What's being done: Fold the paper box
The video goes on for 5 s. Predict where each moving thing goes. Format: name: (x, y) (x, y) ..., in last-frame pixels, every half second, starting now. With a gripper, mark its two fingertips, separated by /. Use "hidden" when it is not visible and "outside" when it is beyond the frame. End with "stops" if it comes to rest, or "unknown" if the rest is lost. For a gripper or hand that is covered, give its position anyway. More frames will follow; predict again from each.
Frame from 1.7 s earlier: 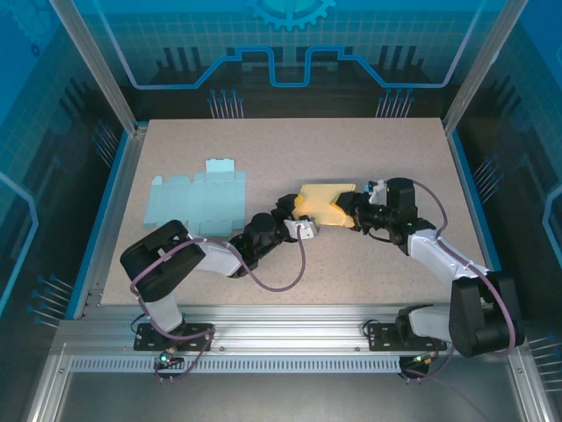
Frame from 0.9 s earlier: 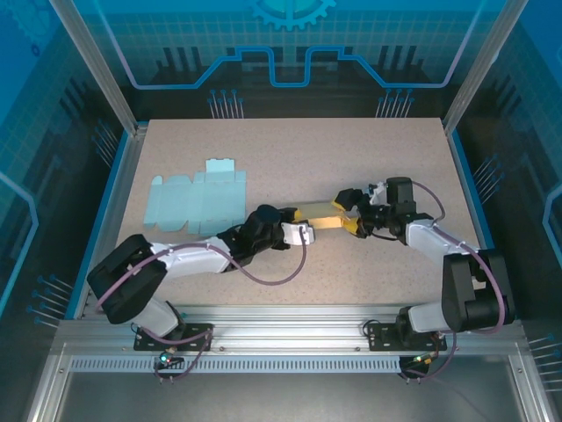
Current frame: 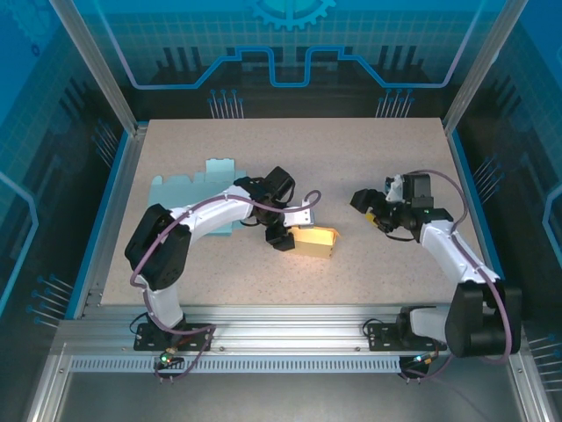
yellow paper box: (312, 241) (312, 237) (312, 236) (312, 236) (313, 235) (310, 232) (307, 231) stops
robot's left gripper: (291, 230)/(292, 246) (293, 224)/(295, 242) (293, 224)/(295, 242) (293, 224)/(295, 242) (293, 223)/(296, 241) (293, 223)/(296, 240) (293, 222)/(296, 238) (294, 222)/(297, 238) (295, 219)/(298, 237) (292, 204)/(299, 226) (268, 203)/(279, 214)
robot's right gripper: (351, 202)/(365, 215) (345, 214)/(362, 215) (342, 228)/(357, 224) (338, 227)/(343, 226) (341, 228)/(343, 227) (336, 225)/(337, 225) (333, 222)/(334, 222) stops

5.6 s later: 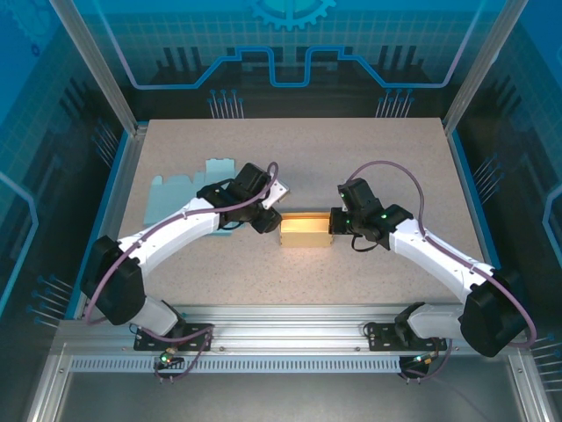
robot's left gripper: (266, 211)/(276, 220) (267, 213)/(282, 224) (269, 213)/(283, 222) (267, 209)/(282, 219) (263, 210)/(274, 218) (266, 210)/(274, 216) (271, 213)/(274, 215) (278, 217)/(280, 218) stops

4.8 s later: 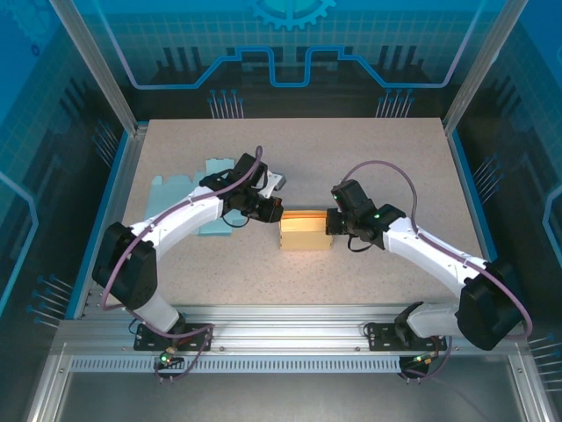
robot's left gripper: (281, 217)/(281, 217) (281, 217)/(281, 217) (281, 217)/(281, 217) (282, 217)/(283, 217) (283, 217)/(283, 217) (284, 217)/(284, 217) (284, 215)/(284, 215) (282, 215)/(282, 215) (277, 221)/(284, 222) (272, 226)/(282, 229) (261, 226)/(274, 230)

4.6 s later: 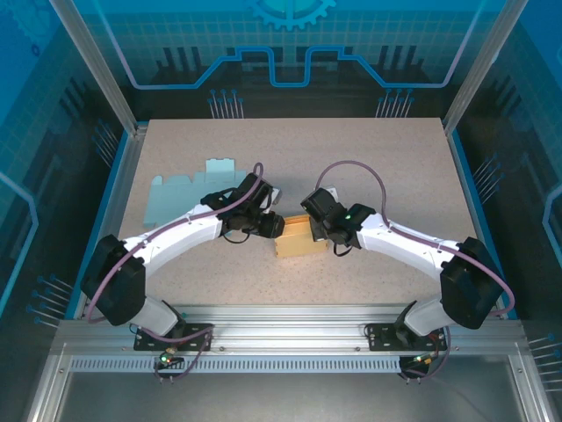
robot's right gripper: (325, 223)/(326, 223) (325, 223)/(325, 223) (325, 223)/(325, 223) (324, 223)/(324, 223) (323, 221)/(324, 221) (324, 222)/(325, 222) (325, 222)/(325, 222) (323, 223)/(323, 222) (325, 227)/(331, 225) (323, 227)/(332, 225) (316, 228)/(338, 223)

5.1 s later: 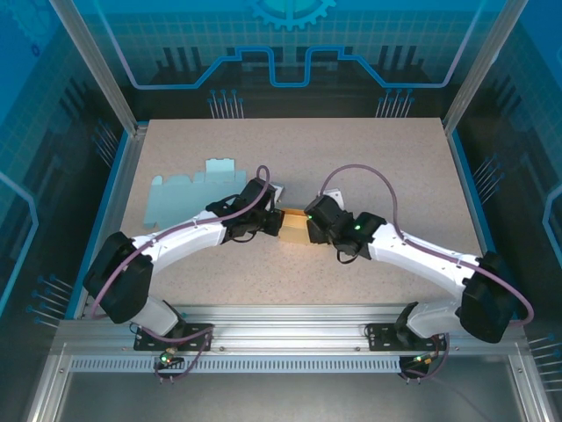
robot's left gripper: (279, 220)/(279, 220) (280, 220)/(280, 220) (282, 219)/(282, 219) (274, 219)/(288, 223) (266, 219)/(294, 227) (266, 211)/(290, 211) (278, 217)/(287, 217) (279, 215)/(280, 215) stops
robot's right gripper: (317, 226)/(339, 222) (327, 207)/(348, 208) (327, 213)/(340, 215) (329, 218)/(339, 220) (329, 216)/(337, 218) (327, 215)/(336, 217) (324, 213)/(334, 215) (324, 212)/(339, 214) (314, 213)/(337, 212) (305, 233)/(324, 213) (305, 236)/(316, 220)

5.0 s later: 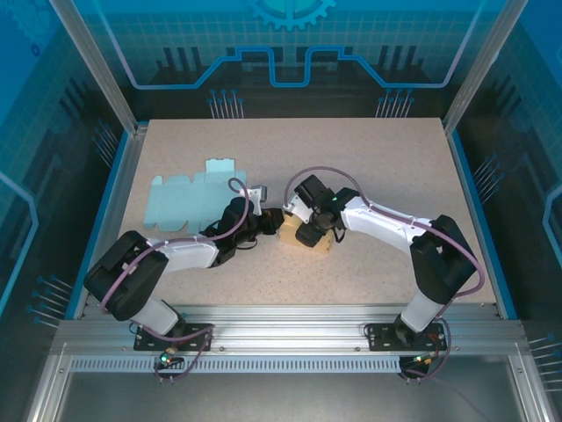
yellow paper box: (306, 232) (313, 220) (328, 186) (336, 182) (343, 178) stops
light blue flat box blank: (198, 200) (198, 200) (198, 200) (198, 200) (198, 200) (198, 200) (205, 203) (244, 201) (273, 200) (271, 203) (264, 211)
robot's left gripper: (281, 214)/(283, 214) (258, 223)/(271, 222) (221, 215)/(239, 213) (204, 214)/(234, 209) (156, 200)/(183, 184) (185, 208)/(199, 197) (218, 229)/(232, 223) (283, 225)/(295, 220) (266, 199)/(279, 195) (244, 215)/(253, 214) (252, 232)/(259, 230)
robot's right gripper: (305, 236)/(315, 220) (312, 222)/(319, 212) (329, 194)/(337, 182) (317, 195)/(336, 176) (296, 194)/(324, 185) (268, 210)/(297, 205) (278, 204)/(308, 201) (306, 208)/(337, 209) (314, 230)/(340, 238) (304, 232)/(322, 245) (306, 235)/(319, 244)

